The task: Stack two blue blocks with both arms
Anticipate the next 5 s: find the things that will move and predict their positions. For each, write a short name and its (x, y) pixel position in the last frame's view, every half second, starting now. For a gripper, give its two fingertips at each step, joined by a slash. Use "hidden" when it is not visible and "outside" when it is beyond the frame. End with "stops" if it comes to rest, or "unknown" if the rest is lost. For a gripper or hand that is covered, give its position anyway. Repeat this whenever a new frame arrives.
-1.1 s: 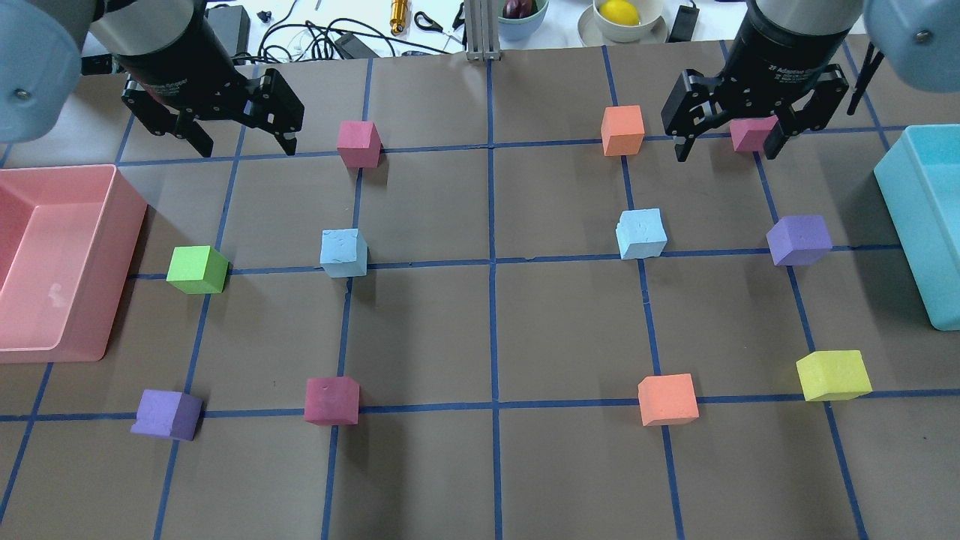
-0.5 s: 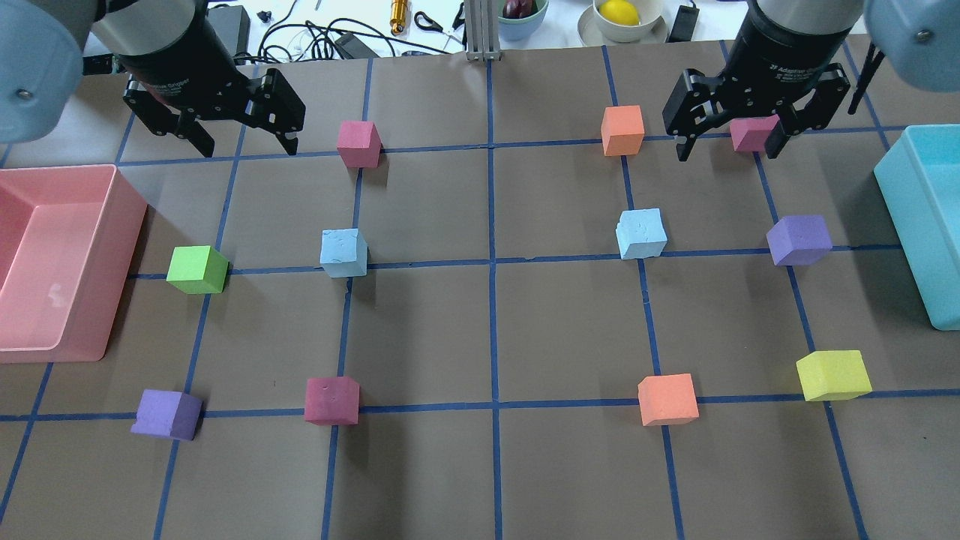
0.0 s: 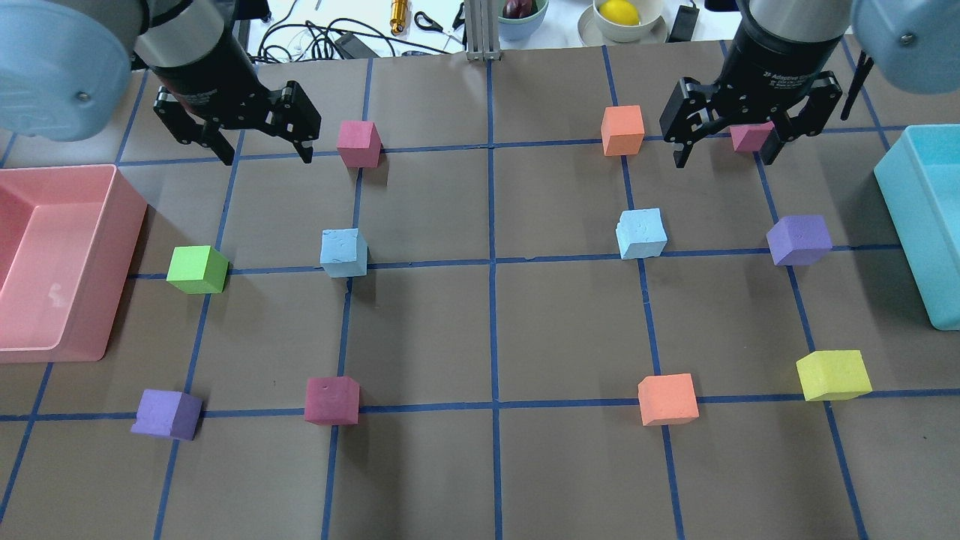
light blue block: (343, 252) (343, 252) (343, 252) (343, 252) (343, 252) (343, 252) (342, 246) (338, 237) (331, 219) (321, 210) (309, 214)
light blue block: (641, 234) (641, 234) (641, 234) (641, 234) (639, 232) (637, 227) (592, 255) (517, 312) (491, 348) (492, 354) (497, 354)
robot's left gripper: (241, 164)/(311, 161) (287, 197)/(346, 194) (304, 227)/(358, 225) (312, 237)/(364, 236) (316, 242)/(367, 241) (319, 250)/(368, 249) (329, 249)/(363, 248) (328, 240)/(356, 239) (320, 217)/(349, 216) (304, 206)/(338, 205) (293, 210)/(328, 208)
robot's right gripper: (681, 163)/(761, 160) (665, 179)/(736, 177) (640, 180)/(700, 178) (626, 211)/(680, 208) (621, 230)/(673, 228) (623, 214)/(653, 214) (561, 228)/(593, 230) (493, 301)/(523, 302) (477, 336)/(506, 336) (476, 342)/(510, 343) (466, 327)/(524, 330)

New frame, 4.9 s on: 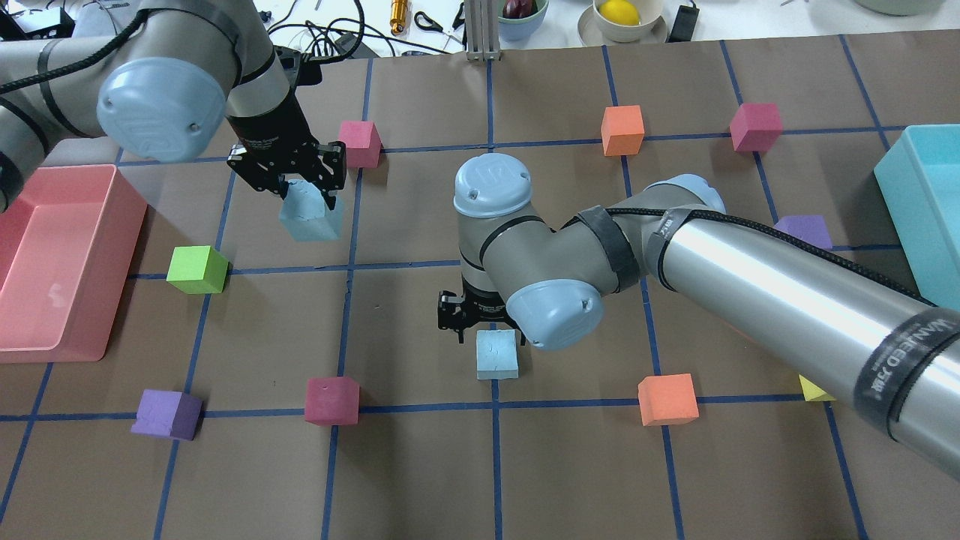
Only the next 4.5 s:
light blue block: (310, 212) (305, 220) (377, 256) (455, 295) (489, 315) (494, 328) (497, 343) (501, 354) stops
robot's left gripper: (296, 208)/(331, 207) (295, 224)/(331, 223) (358, 257)/(395, 258) (438, 289)/(473, 289) (470, 309)/(505, 309) (477, 326)/(511, 326) (477, 334)/(511, 335) (479, 345)/(527, 346) (455, 295)/(518, 299) (338, 204)/(408, 208)
robot's right gripper: (467, 336)/(522, 338) (488, 272)/(551, 278) (585, 194)/(654, 192) (661, 155)/(737, 159) (675, 147)/(756, 152) (677, 147)/(759, 153) stops

